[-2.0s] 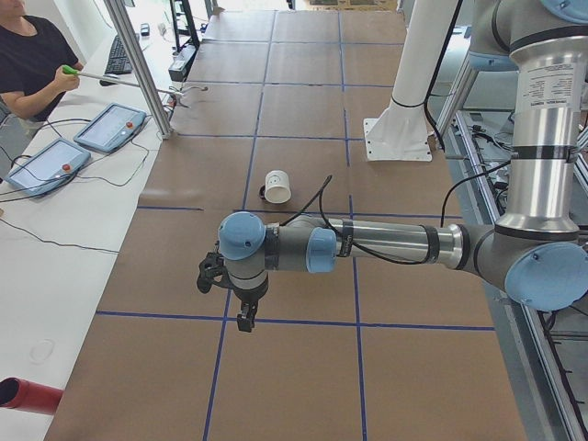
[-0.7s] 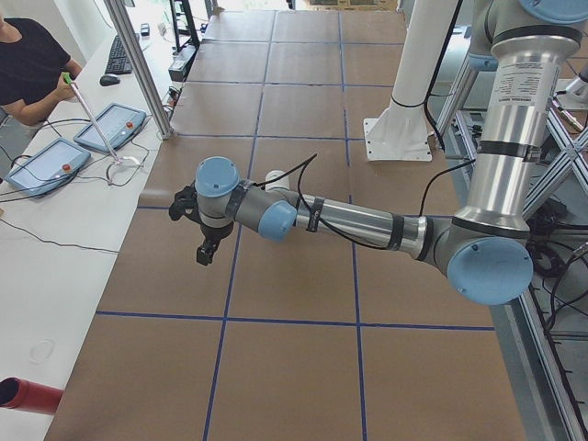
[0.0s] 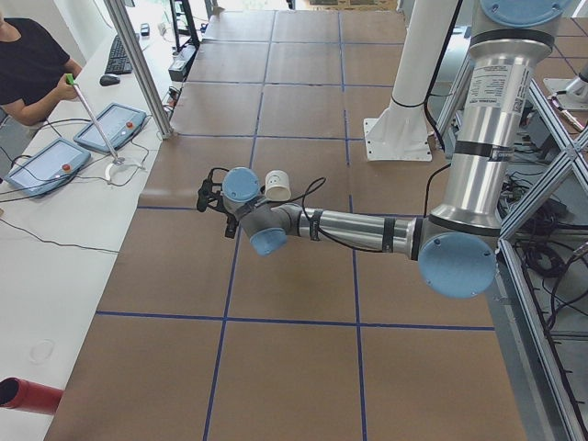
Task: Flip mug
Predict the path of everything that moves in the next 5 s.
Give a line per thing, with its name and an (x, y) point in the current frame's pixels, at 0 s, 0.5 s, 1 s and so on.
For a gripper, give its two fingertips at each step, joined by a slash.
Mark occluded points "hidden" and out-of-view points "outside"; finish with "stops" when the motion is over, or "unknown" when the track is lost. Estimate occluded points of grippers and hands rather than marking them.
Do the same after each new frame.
white mug with black handle: (277, 186) (277, 186) (277, 186) hidden hidden hidden hidden hidden hidden hidden (278, 117)
robot's left gripper: (232, 229)/(239, 203) (248, 222)/(249, 196) (257, 208)/(255, 183) (269, 196)/(266, 172) (274, 192)/(271, 169) (274, 186)/(272, 170) (279, 166)/(279, 164) (286, 140)/(285, 139) (281, 120)/(281, 118) (272, 107)/(272, 106) (279, 106)/(279, 105)

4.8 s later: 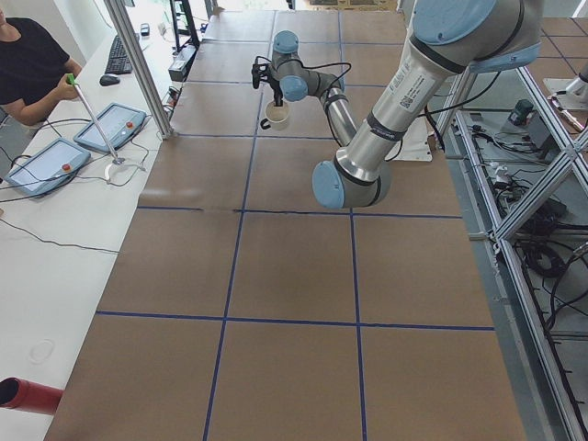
white mug with black handle: (277, 116) (281, 119) (286, 123) (290, 125) (293, 127) stops
robot's left gripper: (276, 106)/(276, 105) (280, 107)/(280, 106) (287, 115)/(287, 115) (294, 120)/(294, 119) (296, 121)/(296, 118) (292, 116)/(295, 104) (274, 115)/(281, 102) (248, 129)/(259, 116) (212, 157)/(230, 145) (196, 216)/(215, 196) (214, 300)/(228, 269)

